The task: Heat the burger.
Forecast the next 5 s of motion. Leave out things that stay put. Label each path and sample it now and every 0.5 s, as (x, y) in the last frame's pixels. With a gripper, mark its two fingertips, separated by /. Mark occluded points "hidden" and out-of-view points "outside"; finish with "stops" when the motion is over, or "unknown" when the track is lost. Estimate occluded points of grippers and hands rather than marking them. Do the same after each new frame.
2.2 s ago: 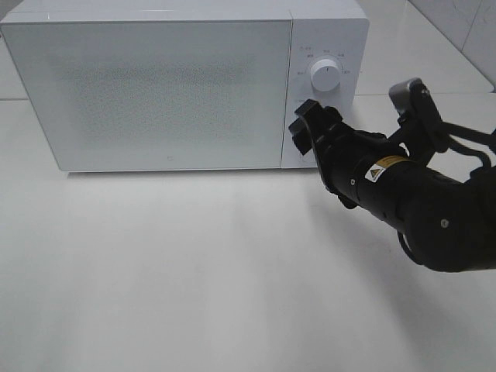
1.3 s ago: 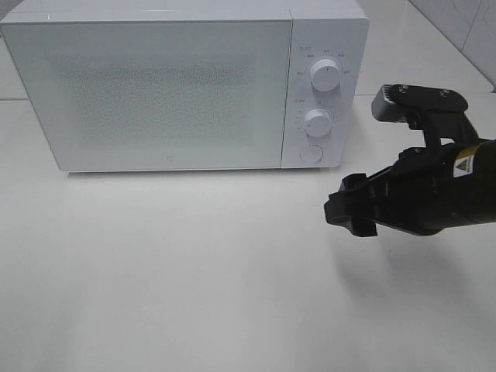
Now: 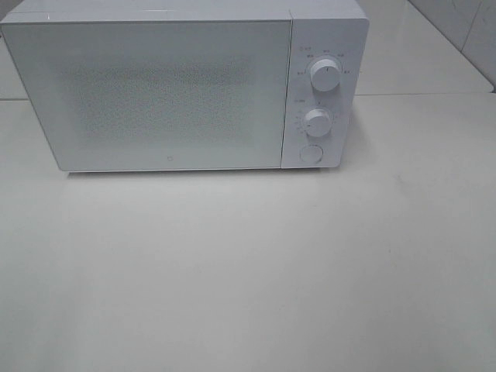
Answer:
black robot gripper: outside outside outside outside outside outside outside outside (442, 120)/(470, 128) (382, 144)/(406, 154) (347, 157)/(364, 165)

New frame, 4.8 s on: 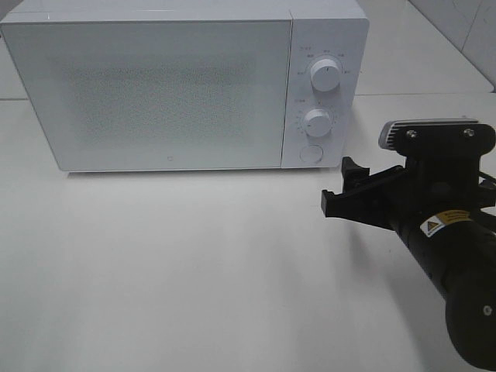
white microwave door: (158, 96) (158, 96) (158, 96) (158, 96) (158, 96) (158, 96) (158, 96) (158, 96) (158, 96) (158, 96) (151, 117)
black robot gripper: (346, 159)/(367, 169) (348, 155)/(359, 159) (348, 175)/(352, 181) (338, 180)/(340, 187) (322, 168)/(324, 174) (313, 157)/(314, 163) (314, 149)/(315, 155) (311, 150)/(312, 156) (308, 149)/(309, 155) stops

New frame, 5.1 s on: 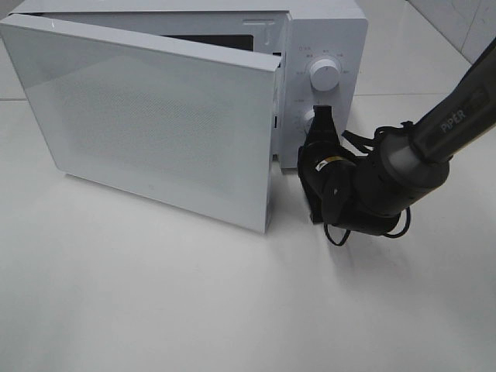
white microwave door: (149, 122) (103, 159) (51, 188) (47, 190) stops
black robot gripper: (305, 149)/(305, 155) (305, 149)/(305, 155) (306, 144)/(307, 150) (310, 152)/(311, 158) (306, 180)/(309, 185) (313, 208)/(317, 212) (325, 231)/(332, 237) (330, 221)/(335, 228) (284, 193)/(287, 191) (236, 191)/(247, 152) (219, 172)/(224, 121)

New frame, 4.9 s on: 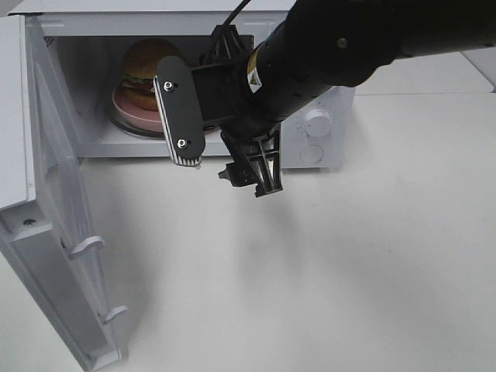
pink plate: (174, 98) (174, 98) (174, 98) (174, 98) (174, 98) (173, 98) (187, 98) (188, 106) (185, 115) (181, 131) (185, 146)
burger: (155, 75) (155, 75) (155, 75) (155, 75) (155, 75) (154, 75) (171, 72) (171, 78) (164, 89) (157, 109) (158, 122)
black robot gripper: (220, 175)/(226, 124) (217, 160)/(217, 109) (207, 153)/(205, 101) (193, 149)/(197, 98) (190, 150)/(195, 100) (187, 146)/(192, 107) (191, 129)/(193, 119) (198, 136)/(199, 126) (203, 146)/(204, 136) (207, 167)/(208, 156) (218, 182)/(219, 170)

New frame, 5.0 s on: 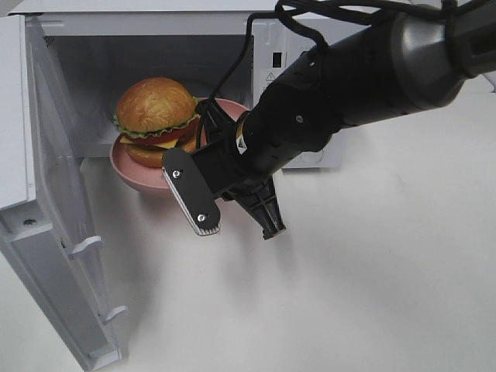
pink plate: (185, 146) (200, 164) (236, 180) (277, 190) (336, 194) (409, 196) (481, 199) (494, 192) hidden hidden hidden
burger: (158, 122) (168, 136) (200, 147) (242, 152) (307, 153) (386, 154) (466, 156) (494, 147) hidden hidden hidden
black robot gripper: (218, 182)/(219, 170) (244, 201)/(244, 189) (286, 219)/(286, 207) (324, 247)/(321, 236) (372, 262)/(368, 251) (428, 262)/(426, 252) (485, 263)/(484, 252) outside outside (494, 293)/(494, 281) (483, 303)/(484, 289)

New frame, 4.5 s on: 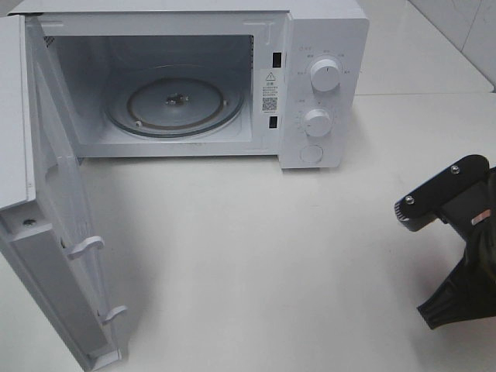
black robot gripper: (494, 293)/(494, 281) (483, 303)/(484, 289) (469, 314)/(473, 297) (428, 305)/(453, 284) outside outside outside outside outside outside outside

